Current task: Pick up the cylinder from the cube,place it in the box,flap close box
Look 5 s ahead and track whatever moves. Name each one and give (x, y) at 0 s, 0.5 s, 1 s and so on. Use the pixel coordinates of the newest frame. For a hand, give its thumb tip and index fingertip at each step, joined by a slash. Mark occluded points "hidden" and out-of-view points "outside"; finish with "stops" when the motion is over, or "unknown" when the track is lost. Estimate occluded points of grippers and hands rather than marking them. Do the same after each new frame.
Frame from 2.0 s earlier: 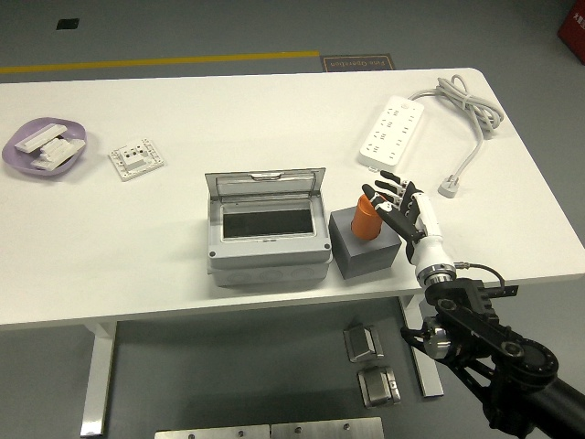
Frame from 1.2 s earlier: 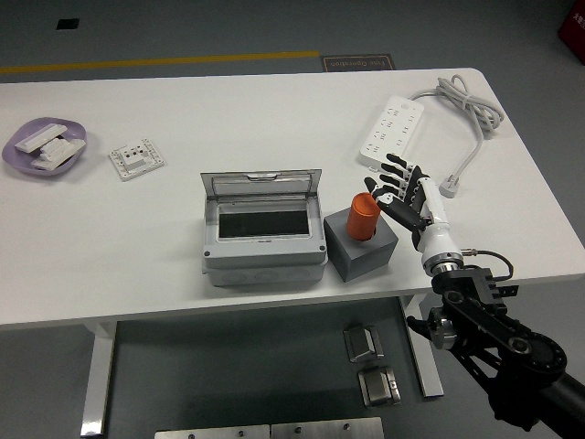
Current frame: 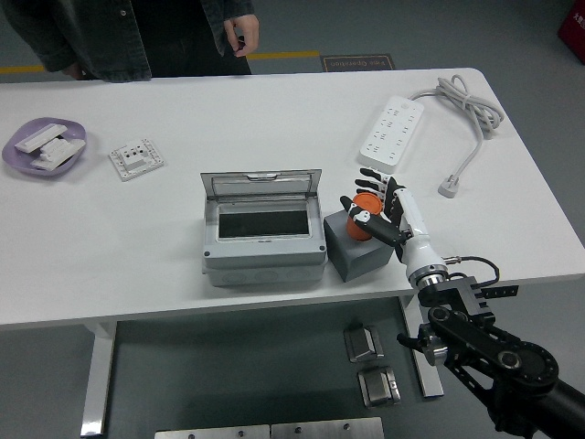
orange cylinder: (364, 217) (364, 217) (365, 217) (364, 208) (326, 196) (264, 198) (246, 198) (242, 208) (249, 207) (250, 212) (257, 224)
black and white robot hand: (342, 198)/(361, 170) (345, 202)/(354, 177) (348, 200)/(348, 183) (347, 186)/(343, 176) (302, 179)/(297, 175) (234, 194)/(226, 190) (214, 198)/(208, 196) (211, 213)/(206, 208) (221, 214)/(212, 208) (220, 222)/(205, 190) (210, 221)/(201, 153)
human hand on the right: (236, 49)/(238, 56) (276, 150)/(288, 145) (269, 143)/(277, 150) (250, 178)/(271, 183) (249, 180)/(271, 183) (249, 163)/(265, 173) (249, 148)/(256, 171) (269, 156)/(291, 175) (262, 158)/(268, 165) (268, 145)/(277, 152) (274, 148)/(286, 156)
human hand on the left: (80, 75)/(76, 80) outside outside outside outside outside (148, 47)/(150, 55) stops

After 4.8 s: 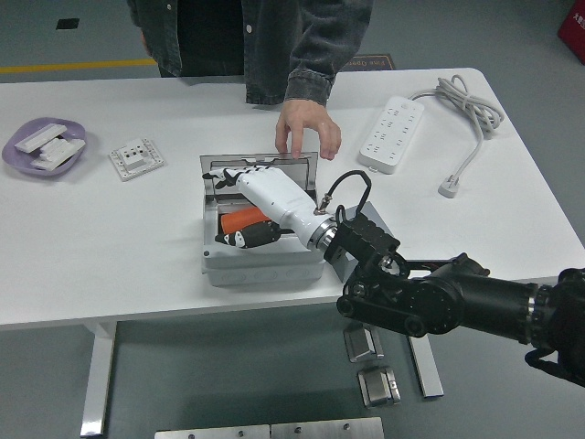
orange cylinder: (247, 220) (273, 230) stops
transparent hinged box lid: (260, 175) (261, 184) (261, 184) (261, 185) (261, 191) (262, 201) (262, 217) stops
black and white robot hand: (216, 238)/(203, 177) (201, 196)/(197, 117) (219, 207)/(217, 133) (236, 221)/(235, 151) (247, 239)/(245, 174) (251, 252)/(248, 191) (263, 250)/(262, 195) (293, 216)/(304, 171) (342, 180)/(358, 155) (374, 189)/(359, 171) (376, 173)/(352, 182)
human hand on the right: (282, 153)/(296, 157) (262, 142)/(270, 155) (257, 147)/(266, 169) (253, 150)/(263, 181) (252, 145)/(260, 179) (253, 146)/(261, 184) (214, 124)/(222, 150) (157, 90)/(162, 97) outside outside outside

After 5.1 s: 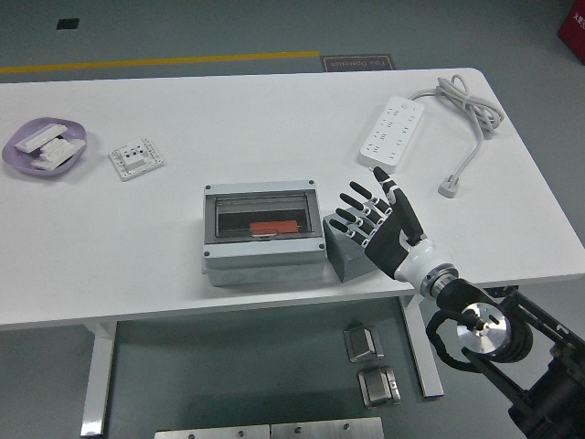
black and white robot hand: (376, 168)/(351, 184) (383, 165)/(357, 181) (406, 146)/(380, 162) (462, 103)/(444, 117) (463, 104)/(473, 92) (491, 99)/(501, 89) (517, 90)/(523, 84) (534, 83)/(534, 83) (525, 93)/(524, 97) (493, 106)/(498, 105) (473, 122)/(481, 118)

